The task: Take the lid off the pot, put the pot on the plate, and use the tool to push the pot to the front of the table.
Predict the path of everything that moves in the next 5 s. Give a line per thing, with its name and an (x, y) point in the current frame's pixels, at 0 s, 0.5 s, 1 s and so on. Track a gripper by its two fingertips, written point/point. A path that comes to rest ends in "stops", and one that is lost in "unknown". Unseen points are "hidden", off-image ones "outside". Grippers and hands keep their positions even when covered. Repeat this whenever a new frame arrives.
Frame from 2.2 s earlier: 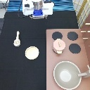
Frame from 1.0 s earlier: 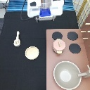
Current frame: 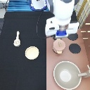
pink pot lid: (59, 45) (59, 45) (59, 45) (59, 45) (59, 45) (59, 44) (61, 41) (60, 34) (58, 33) (56, 32) (55, 33)
gripper: (54, 38)/(66, 37) (54, 45)/(64, 44) (54, 45)/(64, 45) (54, 45)/(64, 45) (57, 45)/(61, 45) (59, 45)/(60, 45) (61, 40)/(62, 40) (60, 32)/(61, 32) (58, 28)/(59, 28) (55, 28)/(56, 28) (54, 33)/(55, 33)

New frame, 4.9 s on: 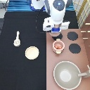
pink pot lid: (55, 32) (55, 35) (57, 35) (57, 36) (57, 36) (57, 36) hidden hidden hidden (57, 36) (57, 36)
gripper: (54, 32)/(55, 31) (54, 35)/(55, 35) (57, 34)/(58, 34) (57, 34)/(62, 33) (54, 33)/(63, 33) (51, 35)/(60, 35) (48, 38)/(58, 38) (48, 44)/(58, 44) (48, 42)/(57, 42) (48, 43)/(57, 44) (48, 44)/(57, 45)

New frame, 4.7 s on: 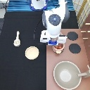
pink pot with cream handles: (58, 47) (58, 47) (58, 45) (58, 45) (58, 45) (55, 44) (47, 42) (37, 43) (28, 45) (28, 48) (30, 51)
gripper: (48, 44)/(57, 44) (48, 44)/(57, 45) (52, 45)/(54, 45) (52, 45)/(53, 45) (52, 45)/(53, 45) (50, 44)/(51, 44) (41, 41)/(42, 41) (29, 41)/(31, 41) (21, 44)/(23, 44) (22, 48)/(23, 48) (25, 50)/(26, 51)

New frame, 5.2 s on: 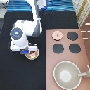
gripper: (26, 51)/(27, 51) (26, 52)/(28, 52) (25, 53)/(29, 53) (20, 49)/(30, 49) (16, 44)/(27, 44) (15, 40)/(26, 40) (14, 35)/(24, 36) (10, 33)/(20, 34) (9, 33)/(18, 33) (11, 35)/(19, 35) (13, 36)/(21, 36)

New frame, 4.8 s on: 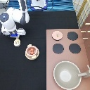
pink pot with cream handles: (32, 52) (32, 52) (32, 52) (32, 52) (32, 52) (32, 52) (32, 52) (32, 52) (31, 56) (30, 59) (30, 59)
round cream plate: (32, 53) (32, 53) (32, 53) (32, 53) (32, 53) (32, 53) (32, 53) (32, 53) (31, 58) (31, 61) (31, 61)
cream slotted spatula: (17, 39) (17, 39) (17, 39) (16, 39) (19, 33) (25, 30) (32, 33) (31, 37) (30, 42) (30, 46) (31, 43)
gripper: (13, 36)/(21, 36) (13, 35)/(21, 35) (15, 35)/(19, 35) (16, 34)/(18, 34) (18, 28)/(21, 28) (24, 25)/(26, 25) (31, 30)/(33, 29) (31, 34)/(33, 33) (30, 39)/(32, 39) (29, 43)/(31, 42) (32, 42)/(34, 41)

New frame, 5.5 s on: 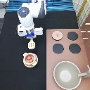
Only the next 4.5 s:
pink pot with cream handles: (30, 59) (29, 63) (28, 66) (27, 71) (26, 78) (24, 83) (24, 85) (24, 86) stops
round cream plate: (31, 61) (30, 64) (30, 67) (29, 72) (28, 78) (26, 83) (26, 84) stops
cream slotted spatula: (32, 41) (31, 46) (30, 51) (30, 57) (29, 62) (28, 67) (28, 68) (28, 66) (28, 62) (29, 57)
gripper: (31, 37)/(33, 37) (30, 40)/(32, 40) (30, 47)/(32, 47) (29, 52)/(31, 52) (28, 56)/(31, 56) (28, 61)/(30, 61) (28, 63)/(30, 62) (27, 58)/(29, 58) (26, 54)/(29, 54) (27, 50)/(30, 50)

